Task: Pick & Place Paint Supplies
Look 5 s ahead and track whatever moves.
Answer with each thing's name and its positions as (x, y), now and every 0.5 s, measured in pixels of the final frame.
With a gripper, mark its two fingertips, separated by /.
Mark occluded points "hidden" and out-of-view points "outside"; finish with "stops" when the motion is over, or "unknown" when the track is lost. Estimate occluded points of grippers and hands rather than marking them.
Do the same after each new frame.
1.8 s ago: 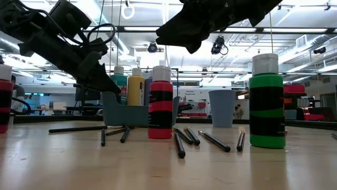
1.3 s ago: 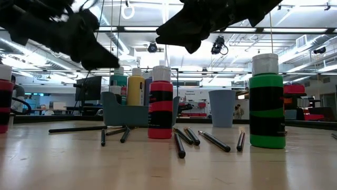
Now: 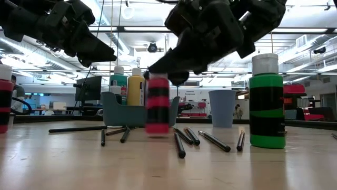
red paint bottle with black tape: (157, 102) (130, 68) (129, 94) (132, 104) (130, 104) stops
crimson paint bottle with black tape: (3, 99) (3, 99) (3, 99) (3, 99) (3, 99) (3, 99) (2, 99) (8, 94) (40, 73) (96, 53) (115, 86)
robot's left gripper: (117, 58)/(114, 53) (117, 57)/(116, 52) (117, 57)/(116, 53) (117, 58)/(116, 53) (110, 48)/(102, 41) (45, 18)/(17, 2) (31, 57)/outside (15, 85)/outside (50, 68)/(36, 64) (112, 41)/(108, 39) (126, 74)/(125, 74)
robot's right gripper: (149, 66)/(145, 71) (128, 45)/(133, 49) (128, 90)/(133, 92) (127, 92)/(133, 94) (123, 74)/(129, 78) (116, 57)/(122, 61) (115, 55)/(121, 60) (115, 55)/(121, 59) (113, 50)/(119, 56) (115, 52)/(120, 58) (160, 57)/(163, 59)

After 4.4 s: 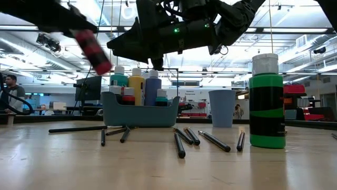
crimson paint bottle with black tape: (92, 47) (111, 79) (121, 94) (119, 88) (114, 92) (114, 99) (116, 101) stops
robot's left gripper: (101, 32)/(95, 29) (125, 70)/(125, 69) (127, 84)/(127, 84) (130, 73)/(130, 73) (120, 78)/(119, 78) (124, 97)/(123, 99) (131, 82)/(130, 83) (134, 54)/(133, 50) (118, 26)/(114, 18) (116, 33)/(114, 27) (117, 31)/(115, 24)
robot's right gripper: (111, 46)/(116, 53) (159, 61)/(162, 63) (161, 57)/(164, 59) (161, 57)/(164, 59) (161, 57)/(164, 59) (160, 56)/(163, 59) (161, 57)/(164, 60) (167, 46)/(166, 51) (214, 50)/(212, 55) (253, 73)/(246, 77) (260, 91)/(253, 94)

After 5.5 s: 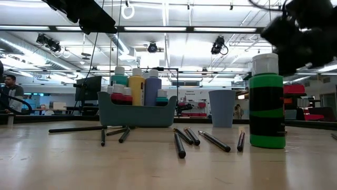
light blue paint bottle: hidden hidden (167, 50) (155, 90) (152, 99) (148, 104) stops
robot's left gripper: (117, 31)/(115, 24) (119, 27)/(117, 21) (122, 20)/(120, 13) (122, 21)/(120, 15) (122, 21)/(120, 14) (122, 20)/(120, 14) (122, 20)/(120, 14) (122, 19)/(118, 12) stops
robot's right gripper: (246, 75)/(242, 77) outside (156, 42)/(160, 46) (145, 82)/(150, 83) (145, 88)/(150, 89) (143, 84)/(149, 85) (138, 71)/(145, 72) (156, 48)/(157, 50) (205, 24)/(196, 35) (248, 22)/(226, 35) (282, 21)/(246, 33)

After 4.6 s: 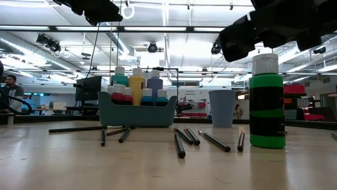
light blue paint bottle: (147, 105) (147, 105) (147, 105) (147, 105) (147, 105) (148, 105) (148, 105) stops
green paint bottle with black tape: (267, 101) (267, 101) (267, 101) (262, 89) (257, 77) (217, 81) (168, 89) (141, 100) (139, 105) stops
robot's left gripper: (122, 18)/(119, 11) (122, 19)/(119, 11) (122, 19)/(119, 11) (122, 19)/(119, 11) (122, 19)/(119, 11) (123, 19)/(121, 12) (125, 23)/(122, 17) (127, 27)/(125, 21) stops
robot's right gripper: (249, 17)/(226, 31) (279, 25)/(244, 35) (277, 26)/(242, 39) (279, 55)/(244, 64) (268, 56)/(246, 61) outside (135, 58)/(141, 60) (136, 85)/(142, 85) (132, 79)/(140, 80) (141, 45)/(147, 46) outside/(191, 2)

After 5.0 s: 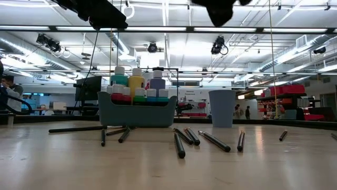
dark blue paint bottle: hidden hidden hidden hidden hidden hidden hidden (174, 20) (171, 46) (168, 73) (165, 95)
robot's left gripper: (128, 26)/(126, 20) (129, 24)/(127, 18) (129, 24)/(127, 17) (128, 24)/(127, 16) (129, 23)/(128, 15) (129, 23)/(128, 15) (129, 23)/(128, 14) (132, 15)/(130, 6) stops
robot's right gripper: outside/(191, 2) outside outside outside outside outside outside outside (163, 46)/(166, 50) (162, 66)/(165, 68) (162, 84)/(166, 86)

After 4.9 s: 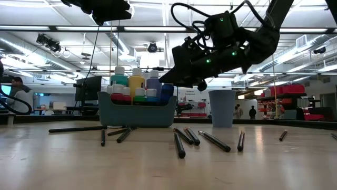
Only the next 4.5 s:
dark blue paint bottle: (166, 95) (164, 94) (163, 91) (165, 94) (165, 102) (164, 104) stops
robot's right gripper: (162, 83)/(166, 85) (157, 79)/(160, 82) (157, 76)/(161, 78) (162, 80)/(165, 80) (160, 90)/(163, 90) (158, 91)/(163, 92) (162, 69)/(166, 71) (181, 92)/(185, 98) (186, 115)/(191, 120) (181, 125)/(186, 130)

